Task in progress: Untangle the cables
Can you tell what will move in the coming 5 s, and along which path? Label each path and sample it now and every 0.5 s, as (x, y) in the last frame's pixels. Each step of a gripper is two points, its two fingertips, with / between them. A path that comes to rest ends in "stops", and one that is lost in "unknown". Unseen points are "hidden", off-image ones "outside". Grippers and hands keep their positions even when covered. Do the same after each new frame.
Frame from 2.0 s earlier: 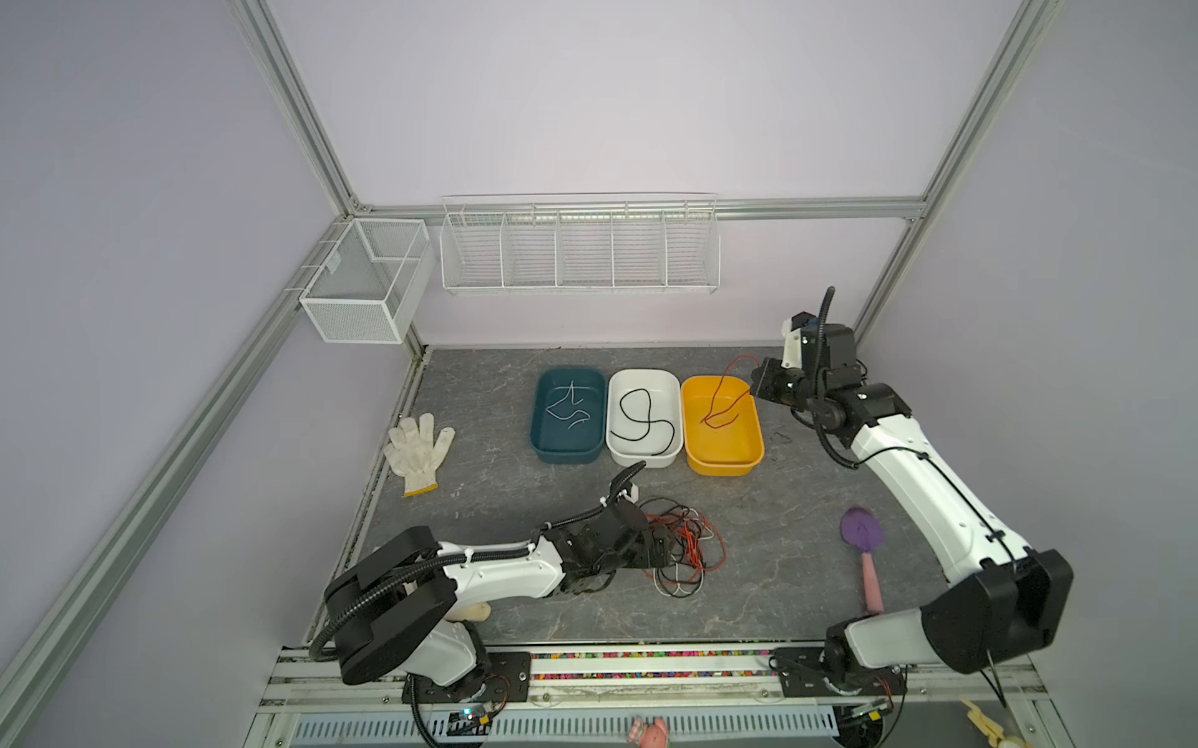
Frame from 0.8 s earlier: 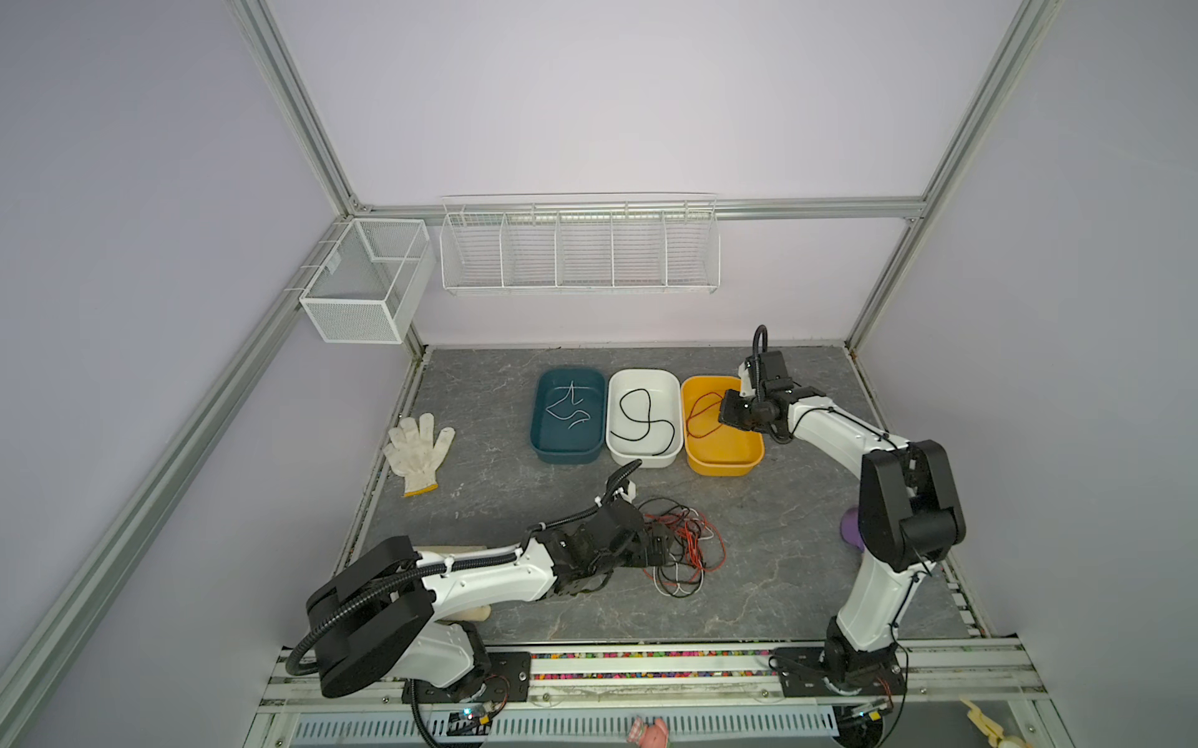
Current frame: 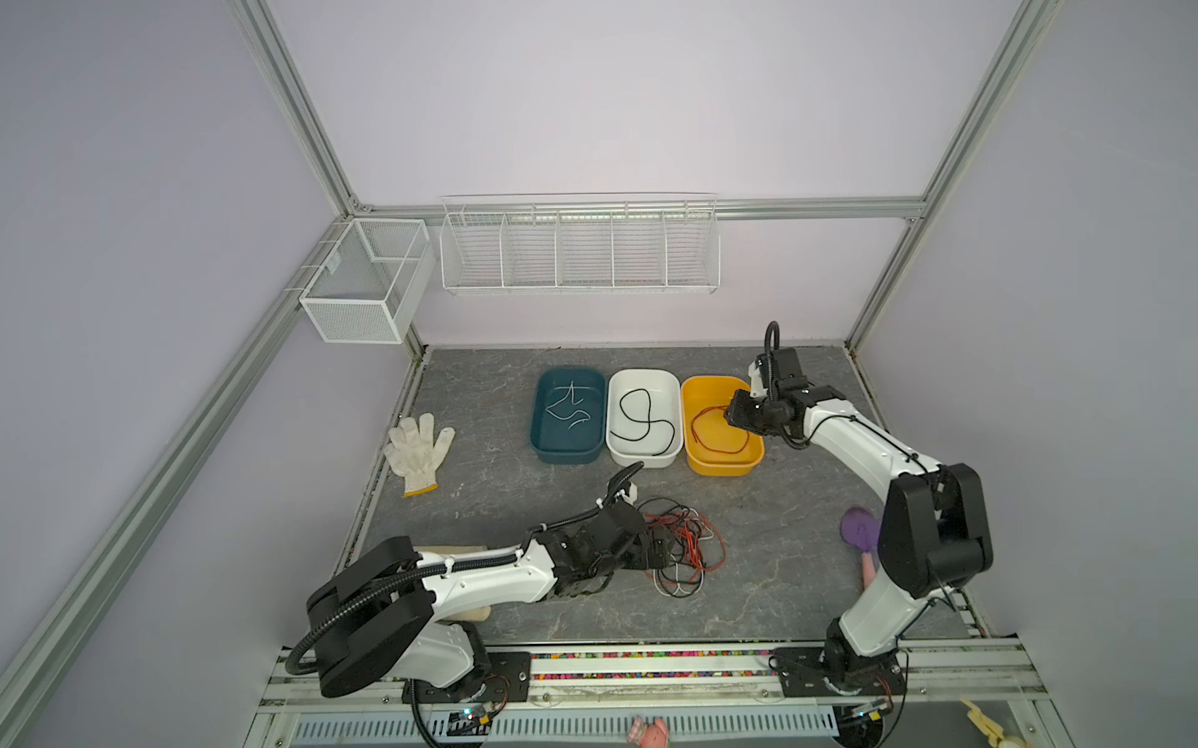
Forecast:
black cable: (670, 525) (670, 525) (670, 525) (670, 525) (670, 525) (655, 522) (636, 519) (626, 504) (618, 486) (640, 473) (651, 464)
black cable: (674, 544) (674, 544) (674, 544) (674, 544) (672, 546) (656, 549) (637, 553) (622, 547) (608, 539) (623, 535) (650, 542)
long red cable: (689, 540) (689, 540) (689, 540) (689, 540) (686, 545) (666, 551) (643, 556) (631, 547) (622, 535) (633, 527) (650, 531)
white cable: (674, 565) (674, 565) (674, 565) (674, 565) (675, 566) (664, 573) (649, 580) (639, 571) (631, 557) (638, 550) (657, 559)
short black cable: (681, 570) (681, 570) (681, 570) (681, 570) (681, 572) (670, 577) (656, 582) (648, 574) (642, 563) (651, 557) (668, 565)
left gripper: (666, 557)/(666, 542) (665, 558)/(665, 542) (665, 559)/(665, 542) (670, 555)/(670, 542) (669, 549)/(669, 544) (650, 539)/(650, 535) (628, 528)/(628, 524) (620, 500)/(619, 496) (616, 467)/(614, 464) (638, 451)/(636, 447) (653, 445)/(651, 441)
right gripper: (728, 404)/(728, 423) (722, 430)/(728, 451) (716, 463)/(731, 487) (700, 500)/(723, 527) (689, 511)/(713, 537) (679, 520)/(704, 545) (670, 529)/(694, 552) (667, 533)/(694, 557) (666, 535)/(696, 561) (657, 548)/(689, 576) (666, 537)/(693, 567)

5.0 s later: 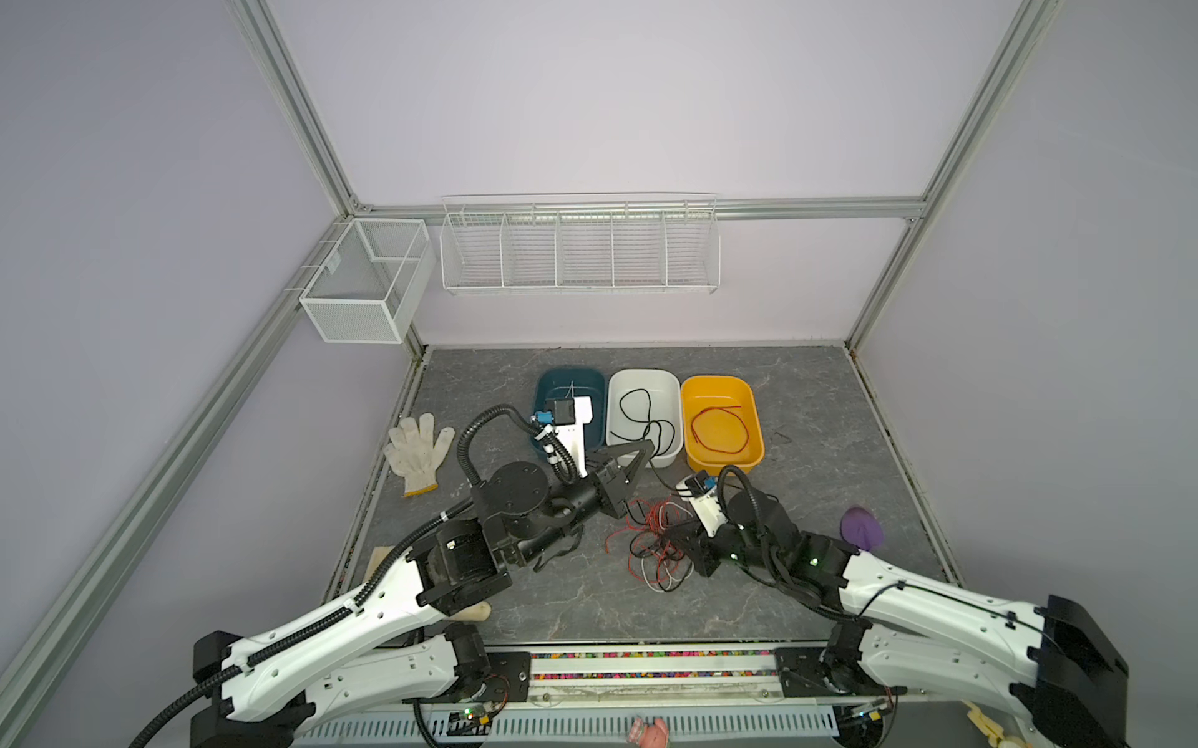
black cable: (651, 464) (648, 454) (640, 436) (631, 425) (638, 417) (645, 406) (645, 400) (643, 403) (640, 410) stops
left gripper: (653, 445)/(651, 441) (636, 428)/(635, 424) (625, 402)/(623, 398) (614, 396)/(612, 392) (627, 380)/(625, 376) (640, 368)/(638, 365) (643, 363)/(641, 359) (646, 367)/(644, 363) (648, 380)/(645, 378) (653, 398)/(650, 396) (659, 410)/(651, 407)
right gripper: (666, 537)/(693, 567) (666, 537)/(683, 561) (668, 535)/(681, 559) (675, 529)/(689, 558) (691, 515)/(710, 553) (693, 515)/(714, 555) (686, 522)/(708, 560) stops

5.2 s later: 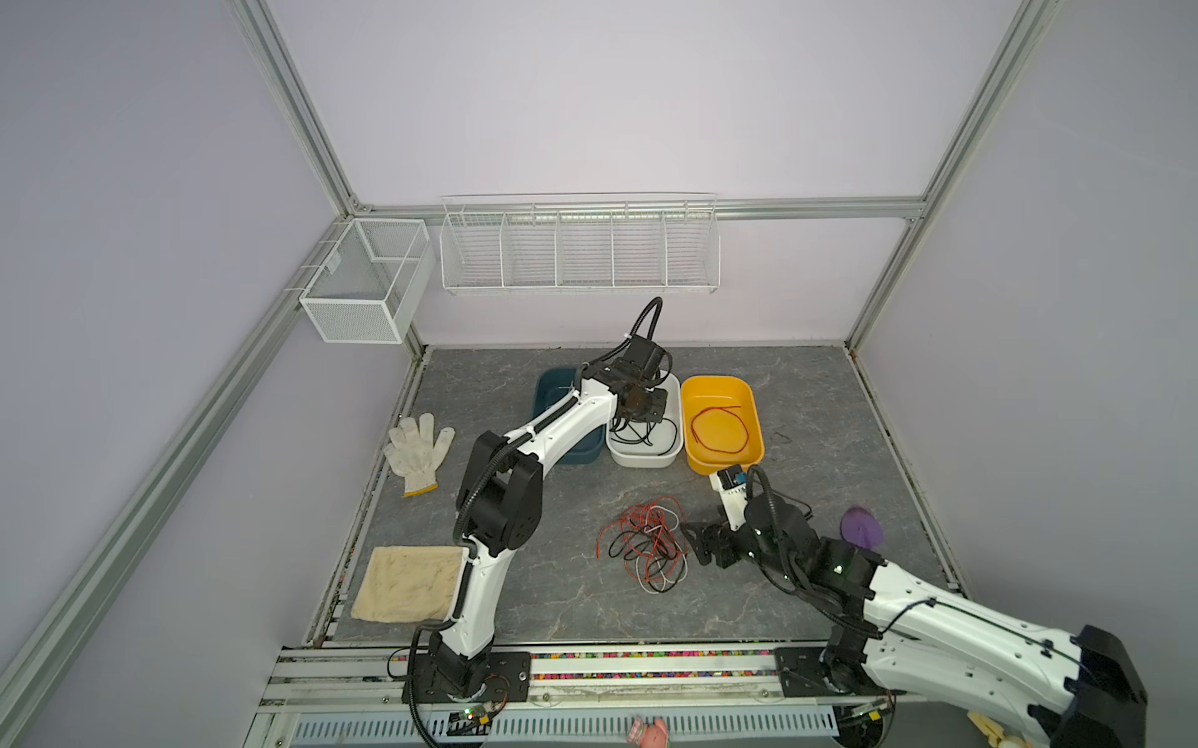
black cable: (635, 542) (635, 542) (635, 542) (635, 542) (635, 542) (635, 542) (635, 542) (635, 542) (636, 536) (639, 525) (643, 513)
left gripper: (661, 413)/(650, 410) (665, 406)/(648, 402) (659, 395)/(645, 388) (636, 423)/(632, 400) (590, 494)/(585, 469) (569, 505)/(566, 477) (559, 515)/(562, 487) (549, 519)/(552, 489) (545, 527)/(549, 493) (548, 534)/(555, 496) (552, 540)/(562, 498)
right gripper: (680, 525)/(702, 563) (680, 527)/(702, 565) (682, 525)/(705, 563) (687, 520)/(710, 557) (660, 537)/(682, 565) (630, 540)/(651, 564) (620, 538)/(634, 558) (620, 537)/(628, 553) (624, 528)/(627, 535) (634, 515)/(636, 520) (645, 501)/(647, 505)

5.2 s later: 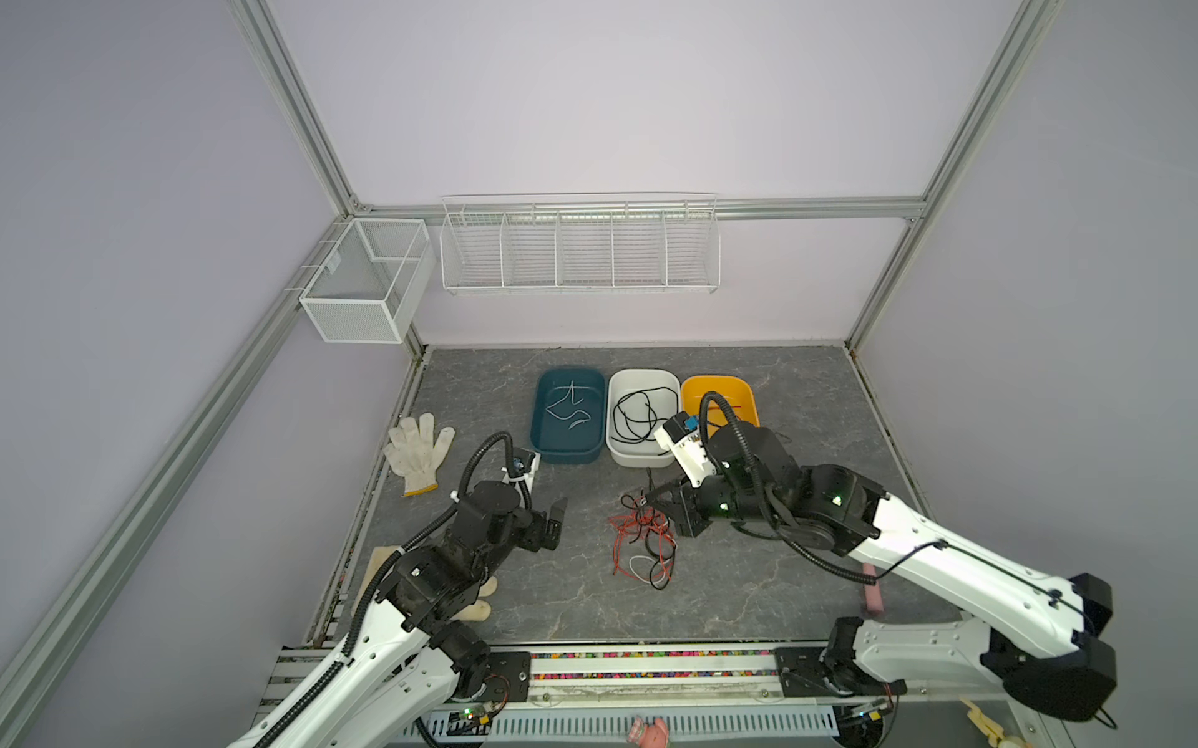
black cable: (644, 509) (646, 492) (646, 468) (641, 466) (645, 459) (644, 456) (642, 462) (651, 460) (677, 445) (704, 431) (716, 428)
white cable: (650, 554) (646, 543) (646, 529) (647, 525) (649, 522) (650, 522) (648, 525) (646, 526) (641, 523) (636, 520) (623, 532)
short black cable: (659, 561) (652, 571) (648, 567) (645, 568) (644, 568) (644, 568) (644, 568) (641, 568) (633, 568) stops
left gripper: (554, 542)/(565, 499) (564, 550)/(584, 508) (575, 551)/(601, 511) (587, 542)/(613, 503) (603, 567)/(626, 528) (612, 570)/(627, 541) (629, 554)/(643, 532) (636, 540)/(649, 524) (625, 535)/(633, 524) (614, 530)/(617, 524) (605, 530)/(606, 525)
right gripper: (650, 496)/(651, 499) (648, 472)/(650, 475) (648, 440)/(650, 444) (648, 440)/(650, 444) (652, 435)/(654, 439) (652, 434)/(654, 438) (649, 439)/(651, 443) (660, 437)/(661, 441) (690, 422)/(691, 426) (720, 407)/(720, 411) (729, 404)/(729, 408)

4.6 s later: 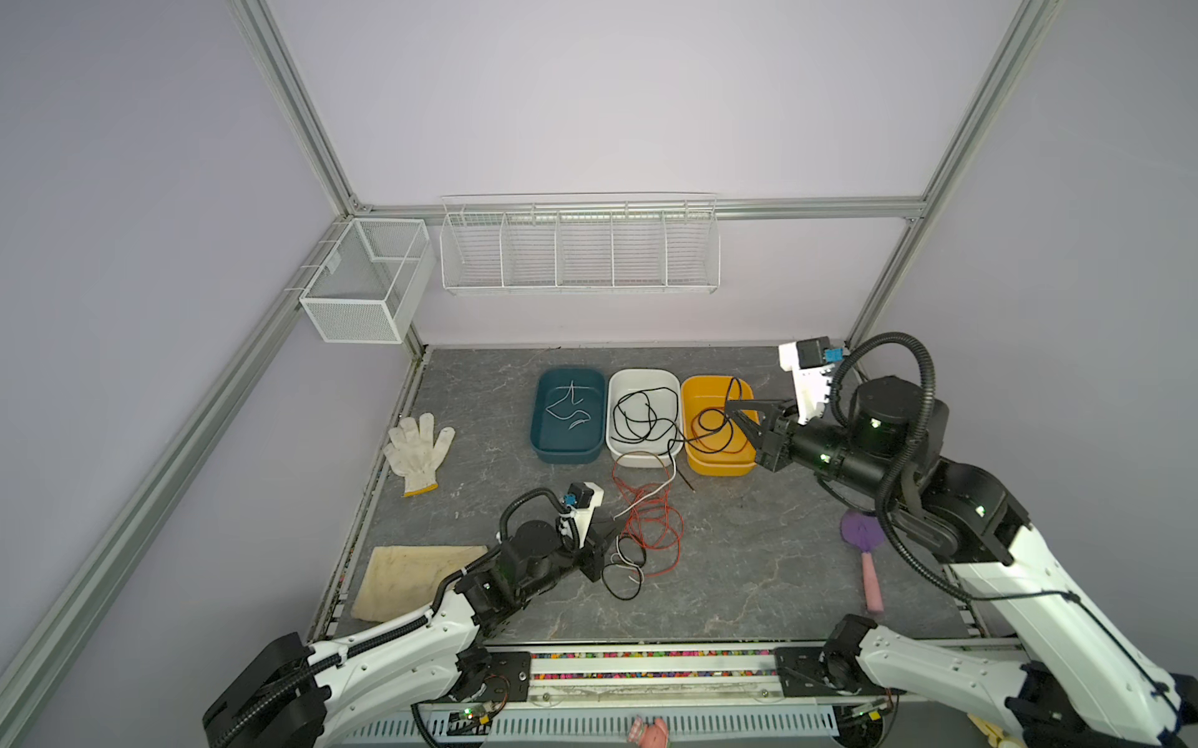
black cable: (709, 428) (718, 428) (706, 427) (669, 418) (651, 414) stops
white cable: (635, 520) (621, 535) (612, 544) (612, 544) (614, 547) (616, 550) (616, 550) (616, 550) (616, 550) (615, 549) (609, 543)
right gripper: (726, 404)/(726, 408) (730, 404)/(730, 408) (714, 400)/(714, 404) (676, 382)/(676, 386) (655, 379)/(655, 383) (642, 387)/(642, 390) (645, 402)/(645, 406) (648, 406)/(651, 416) (651, 396)/(654, 416) (649, 403)/(654, 426) (654, 469)/(674, 490)

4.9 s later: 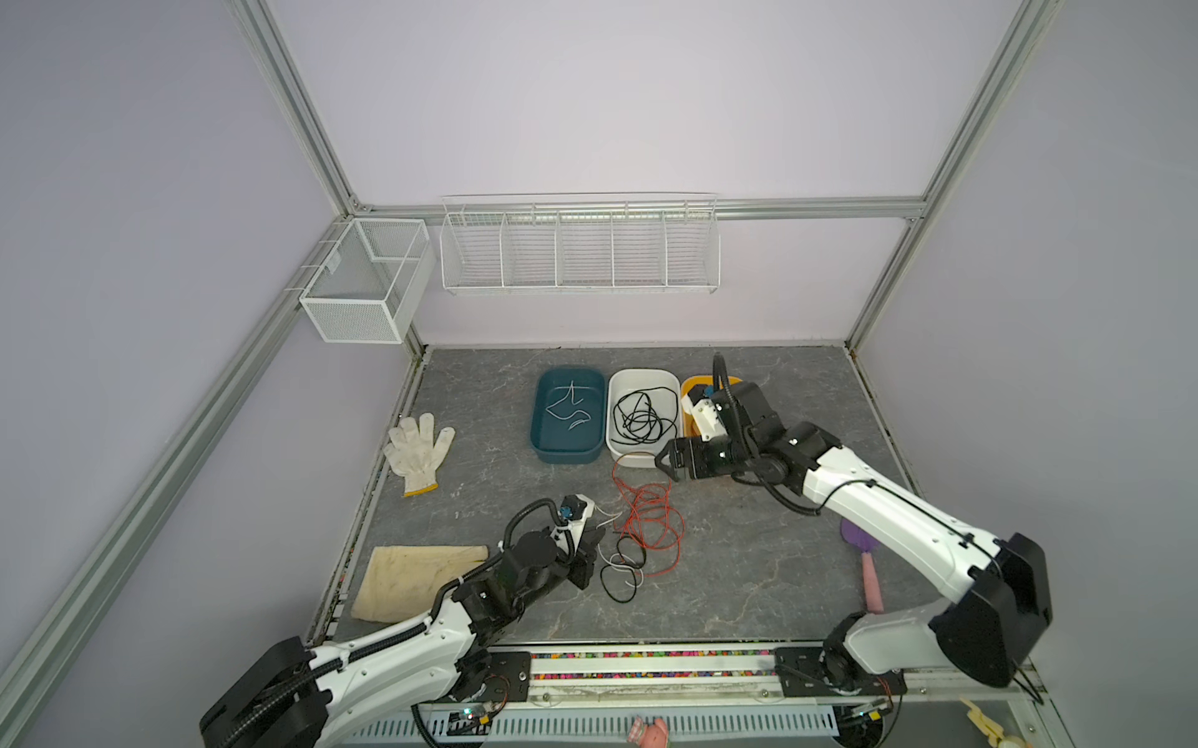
white cable: (612, 546) (595, 529) (589, 488) (581, 437) (574, 408) (574, 414) (575, 421) stops
left gripper: (601, 533)/(603, 527) (592, 514)/(592, 509) (589, 467)/(587, 463) (577, 427)/(575, 423) (576, 395)/(574, 391) (580, 396)/(578, 392) (582, 402)/(580, 397) (585, 408)/(583, 399) (582, 411)/(581, 388) (570, 417)/(570, 388) (547, 479)/(551, 445)
right gripper: (655, 458)/(674, 479) (648, 514)/(674, 537) (648, 520)/(674, 543) (663, 519)/(690, 547) (683, 529)/(716, 560) (695, 537)/(728, 571) (695, 539)/(728, 571) (694, 540)/(726, 570) (689, 540)/(718, 567) (680, 540)/(703, 561) (676, 529)/(692, 546)

